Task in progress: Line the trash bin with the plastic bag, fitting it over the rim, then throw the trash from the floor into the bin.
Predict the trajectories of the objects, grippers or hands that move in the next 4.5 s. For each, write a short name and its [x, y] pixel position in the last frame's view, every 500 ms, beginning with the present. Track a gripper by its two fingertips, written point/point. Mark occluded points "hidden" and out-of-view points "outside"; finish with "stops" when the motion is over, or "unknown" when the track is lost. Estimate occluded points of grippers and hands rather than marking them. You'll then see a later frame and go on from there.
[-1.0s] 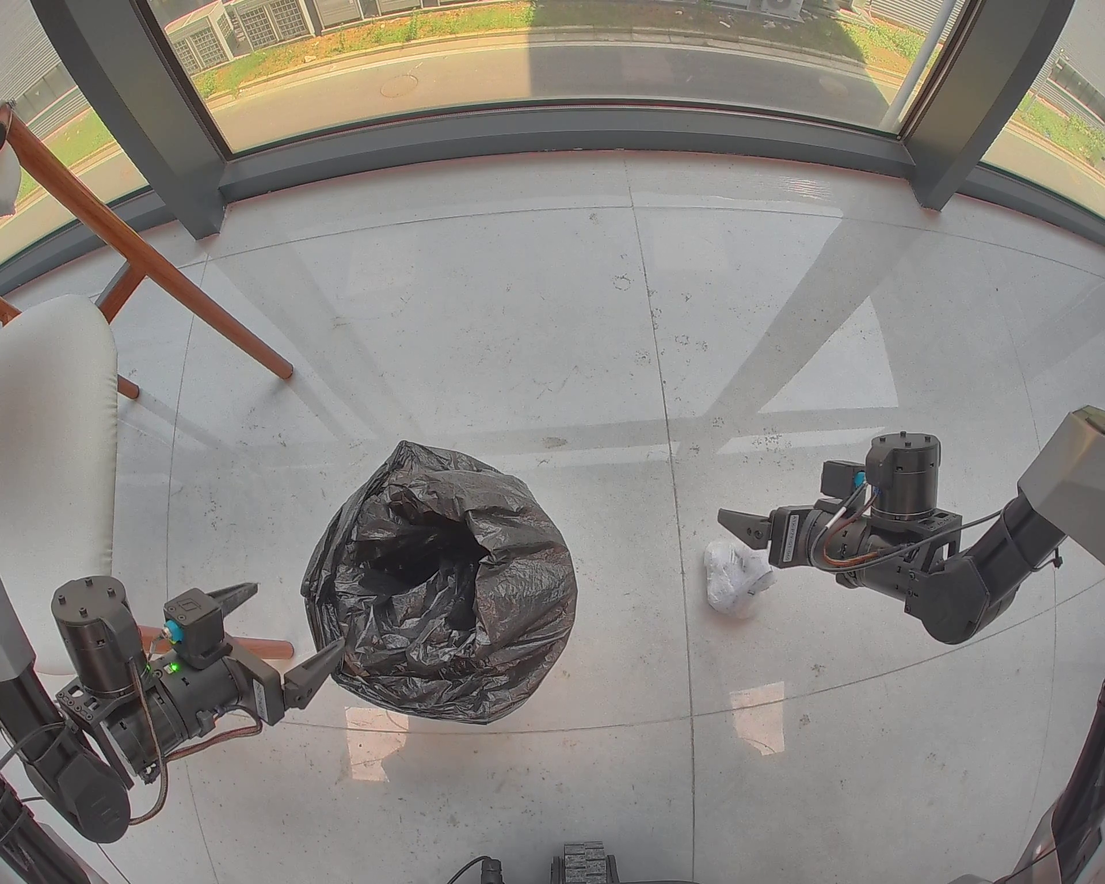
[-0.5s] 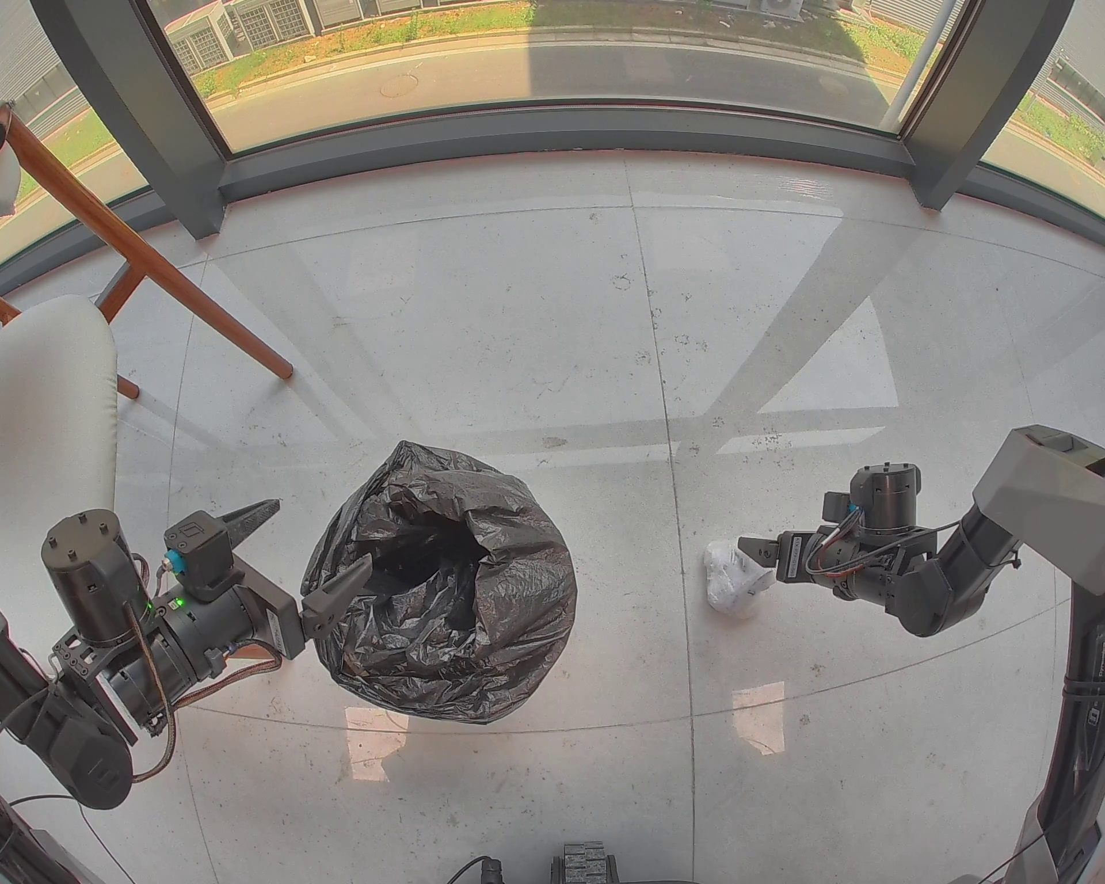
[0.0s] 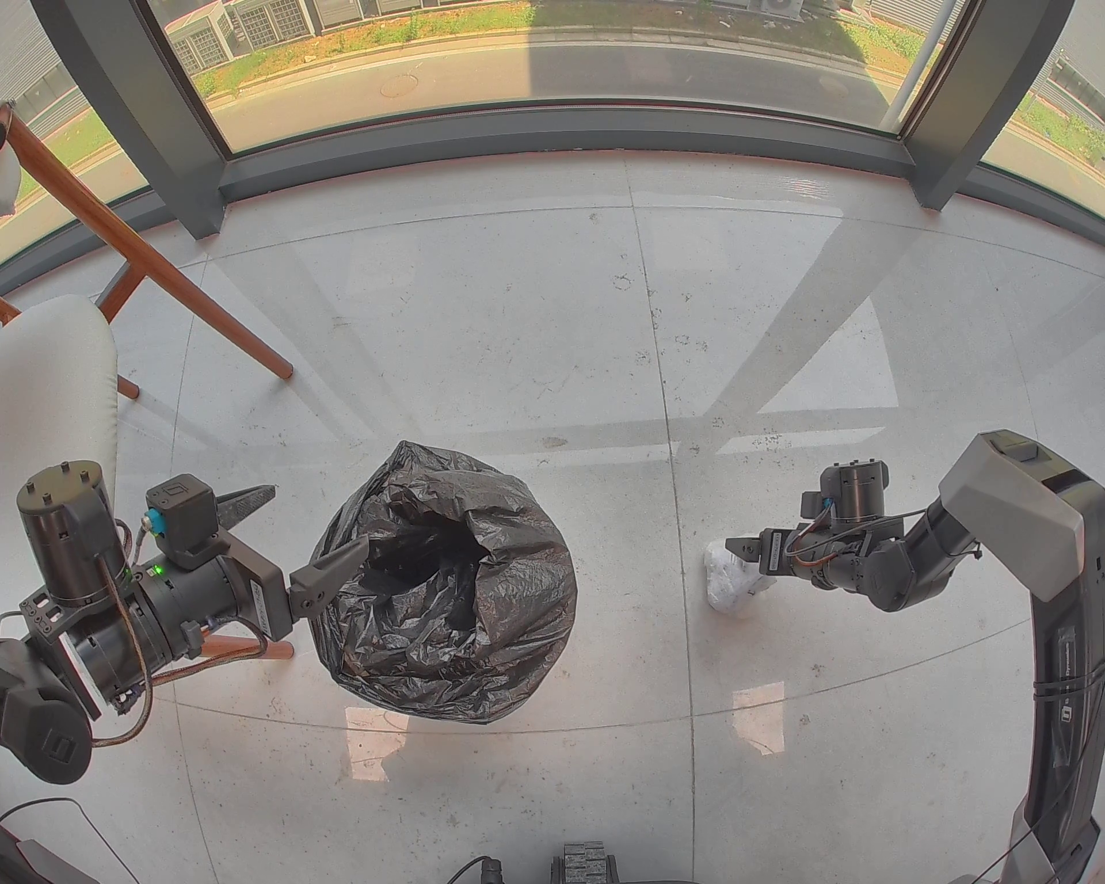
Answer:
crumpled white plastic wad: [737, 578] [742, 536] [746, 494] [644, 486] [526, 498] [467, 547] [459, 581] stops
robot's left gripper: [270, 494]/[360, 540] [265, 479]/[359, 527] [257, 475]/[352, 522] [264, 476]/[362, 528] [264, 464]/[362, 514] [262, 461]/[361, 510] [226, 450]/[327, 485] [93, 479]/[180, 483] [36, 627]/[115, 641] [35, 750]/[109, 768]
robot's right gripper: [731, 546]/[790, 549] [737, 566]/[755, 566] [767, 497]/[773, 497] [656, 475]/[662, 474] [521, 480]/[528, 478] [465, 486]/[546, 474] [619, 459]/[698, 459] [992, 447]/[1035, 471] [1046, 613]/[1092, 609] [1038, 729]/[1094, 692]

